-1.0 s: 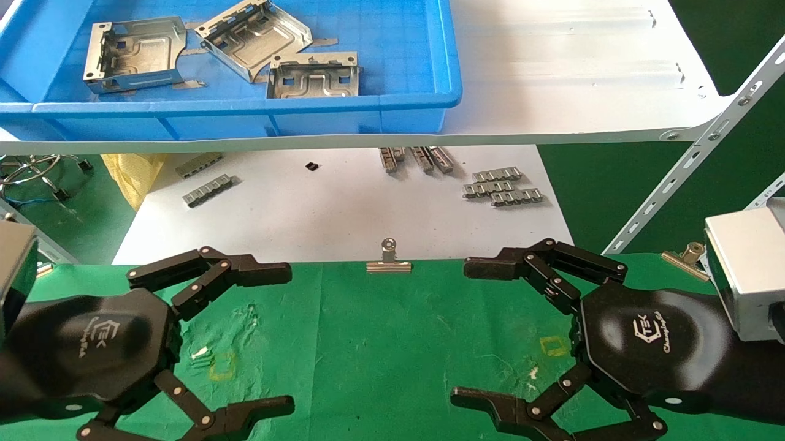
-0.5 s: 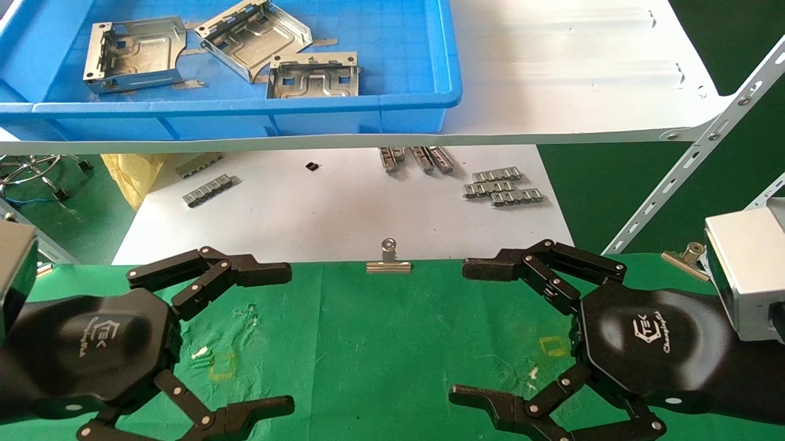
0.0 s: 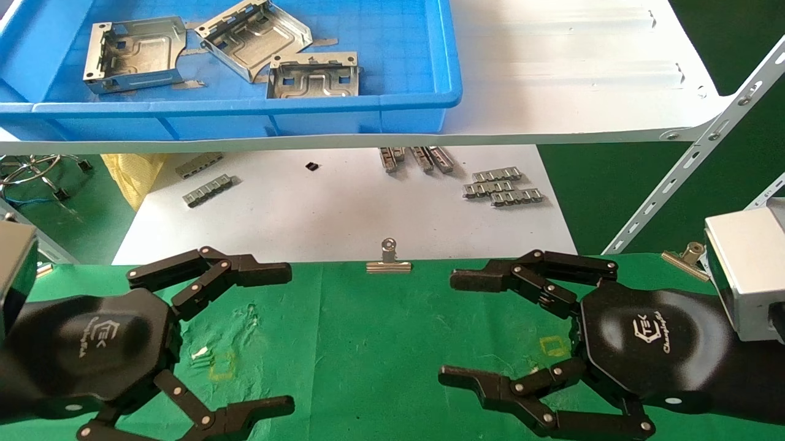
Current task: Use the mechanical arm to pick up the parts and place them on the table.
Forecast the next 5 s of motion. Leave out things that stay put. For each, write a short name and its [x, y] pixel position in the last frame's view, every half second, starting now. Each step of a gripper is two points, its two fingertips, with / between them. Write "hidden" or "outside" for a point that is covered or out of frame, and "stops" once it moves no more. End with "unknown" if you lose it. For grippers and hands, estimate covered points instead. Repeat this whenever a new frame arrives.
stamped metal bracket: [254, 39] [254, 39] [254, 39] [254, 39] [254, 39] [254, 39] [254, 39] [254, 39] [251, 38] [248, 31] [257, 21]
robot's left gripper: [288, 391]/[288, 284] [288, 391]/[288, 284] [288, 391]/[288, 284] [288, 391]/[287, 284] [288, 391]/[288, 284] [292, 296]/[282, 199] [285, 16]/outside [256, 16]/outside [240, 20]/outside [227, 15]/[209, 3] outside
robot's right gripper: [491, 366]/[493, 287] [482, 341]/[483, 305] [480, 327]/[480, 318] [479, 325]/[480, 320] [479, 325]/[480, 320] [480, 325]/[480, 320] [480, 329]/[480, 315] [483, 348]/[485, 300] [494, 370]/[495, 285] [500, 379]/[501, 279] [500, 379]/[501, 279]

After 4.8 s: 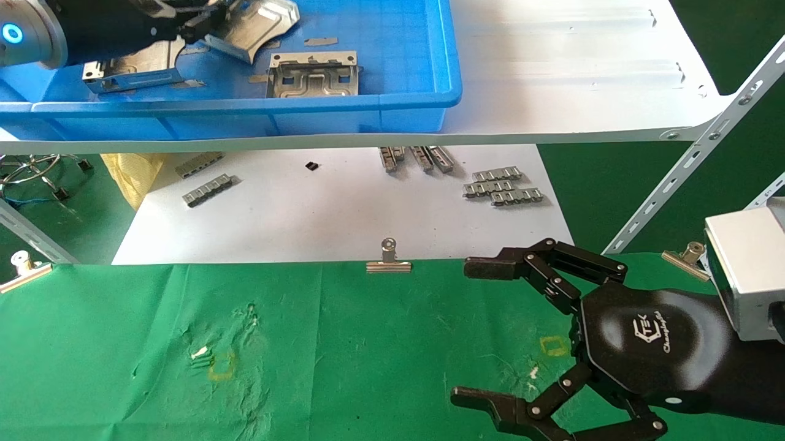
stamped metal bracket: [248, 23] [272, 18] [296, 12] [290, 38] [279, 89] [243, 242] [213, 365] stops
robot's left gripper: outside outside outside outside [258, 36]/[254, 24] [242, 232]/[242, 221] [223, 324]/[225, 315] [227, 323]/[229, 311] [235, 309]/[234, 280] [238, 318]/[236, 268] [262, 317]/[256, 256]

